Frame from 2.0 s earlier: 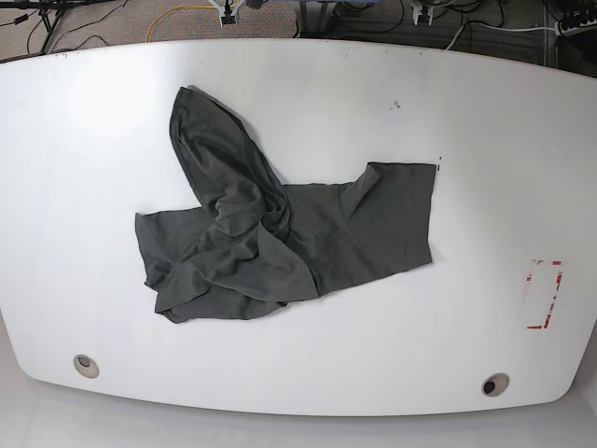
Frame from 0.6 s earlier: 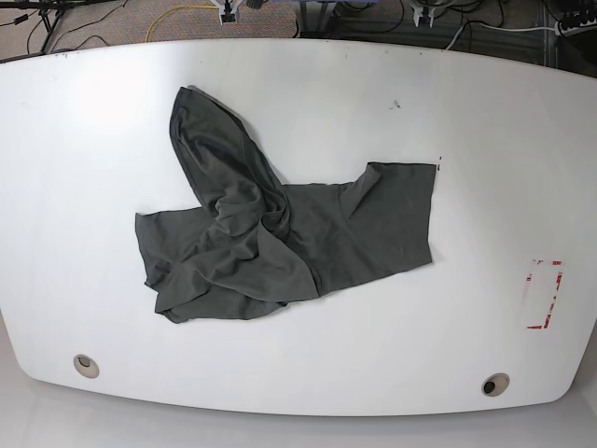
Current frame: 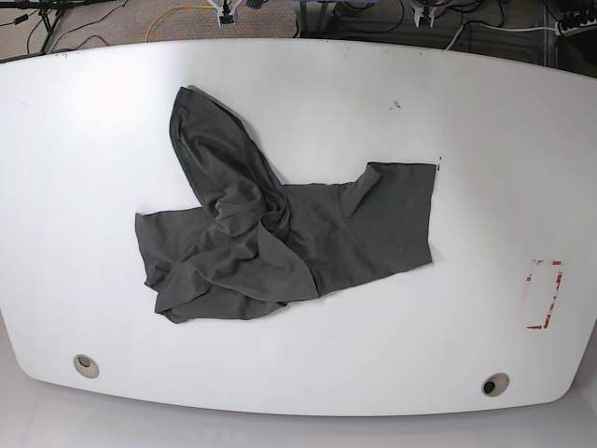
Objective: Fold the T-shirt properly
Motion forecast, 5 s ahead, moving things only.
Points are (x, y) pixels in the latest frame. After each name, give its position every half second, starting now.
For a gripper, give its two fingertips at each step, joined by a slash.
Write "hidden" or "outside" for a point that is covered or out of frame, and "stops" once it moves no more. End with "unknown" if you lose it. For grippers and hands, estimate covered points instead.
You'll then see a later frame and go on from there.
robot's left gripper: outside (431, 15)/(407, 13) (428, 4)/(405, 2) (437, 5)/(413, 4) (454, 16)/(429, 15) (455, 21)/(430, 19) (469, 24)/(443, 23) (501, 52)/(473, 51) (496, 52)/(468, 51) (494, 56)/(465, 55) (507, 62)/(476, 60)
robot's right gripper: outside (237, 1)/(229, 1) outside (236, 6)/(228, 6) (249, 12)/(241, 12) (239, 8)/(231, 8) (228, 5)/(220, 5) (212, 14)/(203, 14) (203, 17)/(194, 17) (194, 24)/(185, 23) (178, 65)/(168, 65)

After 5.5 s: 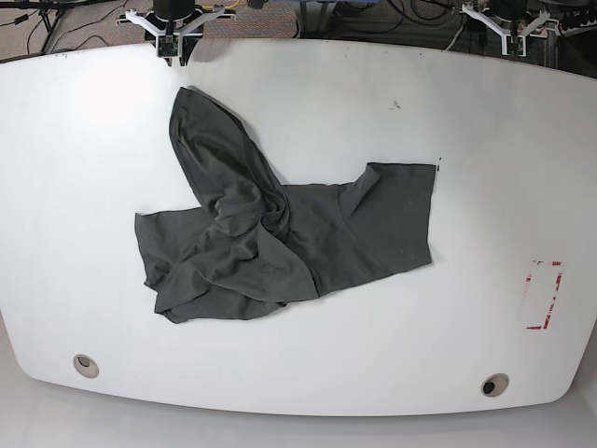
robot's left gripper: (520, 64)/(489, 62) (521, 99)/(488, 97) (535, 156)/(499, 157) (546, 195)/(509, 199) (553, 197)/(504, 200) (552, 196)/(502, 199) (551, 200)/(505, 204) (554, 198)/(508, 201) (555, 200)/(509, 204) (551, 201)/(504, 203) (550, 201)/(504, 204)
robot's right gripper: (180, 63)/(170, 62) (182, 69)/(171, 69) (195, 109)/(184, 111) (199, 146)/(178, 148) (221, 142)/(179, 149) (197, 159)/(156, 161) (182, 202)/(143, 201) (148, 194)/(111, 187) (183, 150)/(143, 150) (182, 147)/(144, 144) (149, 137)/(115, 130)

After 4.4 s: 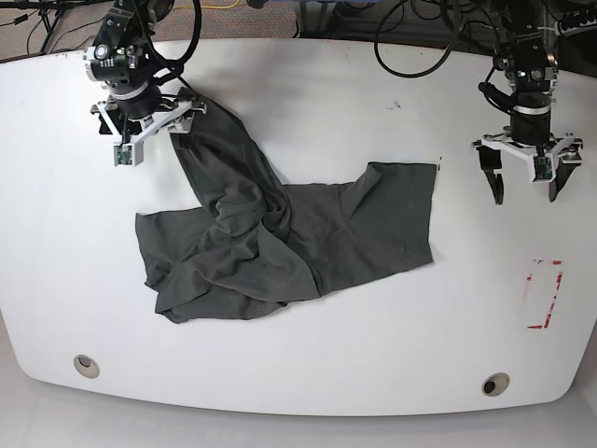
robot's left gripper: (553, 200)/(507, 203) (551, 201)/(504, 203) (549, 203)/(502, 205) (552, 205)/(505, 207) (552, 210)/(504, 212) stops
robot's right gripper: (185, 148)/(146, 146) (151, 136)/(117, 128) (147, 153)/(114, 148) (148, 177)/(117, 171) (144, 174)/(113, 168) (157, 166)/(125, 162) (169, 176)/(139, 170) (174, 179)/(144, 173) (175, 175)/(144, 171) (179, 176)/(149, 172) (198, 177)/(168, 175)

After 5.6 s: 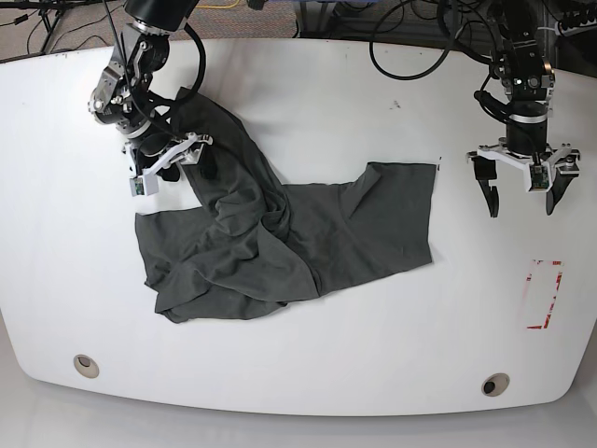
robot's left gripper: (548, 214)/(500, 216) (548, 213)/(499, 216) (549, 214)/(500, 216) (548, 218)/(498, 220) (532, 229)/(482, 229) (486, 239)/(435, 234) (450, 228)/(398, 206) (445, 243)/(392, 222) (440, 261)/(388, 243) (442, 276)/(392, 259) (432, 285)/(384, 268)
robot's right gripper: (210, 172)/(179, 172) (212, 170)/(182, 171) (199, 167)/(198, 167) (188, 163)/(187, 163) (180, 162)/(179, 162) (186, 161)/(185, 161) (184, 161)/(183, 161) (186, 161)/(185, 161) (184, 160)/(183, 160) (182, 160)/(181, 160) (174, 163)/(173, 163)

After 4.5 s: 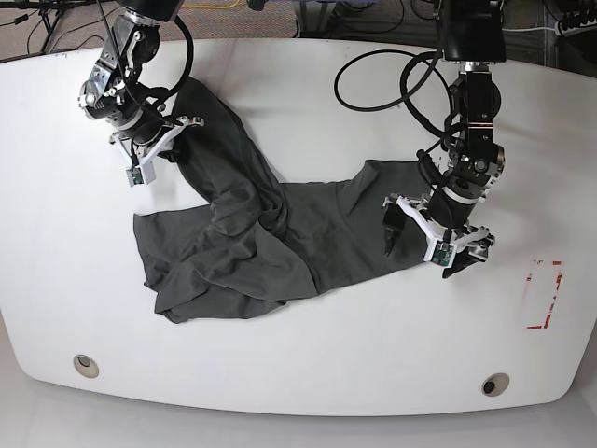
dark grey T-shirt: (272, 224) (271, 223) (269, 222) (270, 224) (269, 225) (269, 225) (269, 226) (269, 227) (269, 228) (269, 230) (274, 237)
robot's left gripper: (442, 276)/(392, 259) (432, 285)/(384, 268) (430, 276)/(384, 260) (438, 264)/(395, 256) (428, 273)/(385, 262) (421, 274)/(380, 262) (400, 269)/(390, 266) (398, 270)/(393, 268) (397, 272)/(395, 271) (402, 272)/(399, 271) (418, 287)/(415, 286)
robot's right gripper: (182, 160)/(181, 160) (174, 163)/(173, 163) (175, 164)/(175, 164) (177, 161)/(176, 161) (177, 161)/(176, 161) (176, 162)/(175, 162) (177, 161)/(176, 161) (177, 162)/(177, 162) (177, 163)/(176, 163) (172, 179)/(171, 179) (156, 183)/(155, 183)

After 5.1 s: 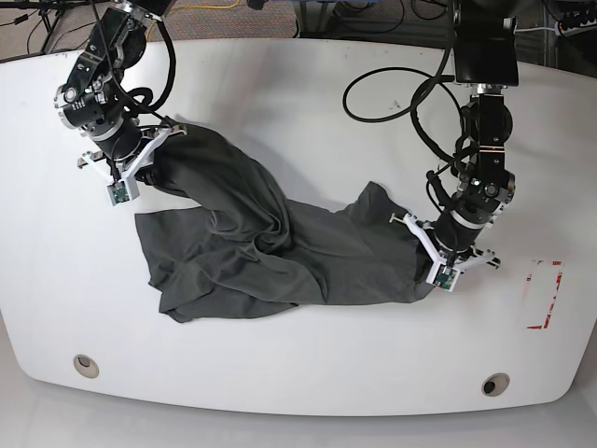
dark grey T-shirt: (274, 238) (300, 239) (329, 252) (334, 250) (319, 234) (325, 231) (334, 227) (341, 219) (343, 221) (343, 203) (340, 176)
robot's left gripper: (424, 285)/(421, 284) (468, 259)/(466, 258) (511, 301)/(509, 300) (525, 303)/(522, 302) (489, 248)/(487, 248) (520, 282)/(517, 282) (509, 218)/(507, 217) (527, 201)/(525, 200) (546, 255)/(543, 255) (550, 164)/(539, 162) (562, 179)/(535, 168)
robot's right gripper: (157, 181)/(155, 181) (160, 173)/(159, 174) (148, 225)/(147, 226) (147, 237)/(146, 238) (153, 234)/(152, 235) (185, 274)/(184, 274) (179, 207)/(178, 208) (161, 216)/(160, 216) (141, 277)/(138, 278) (176, 176)/(129, 196) (165, 188)/(124, 202)

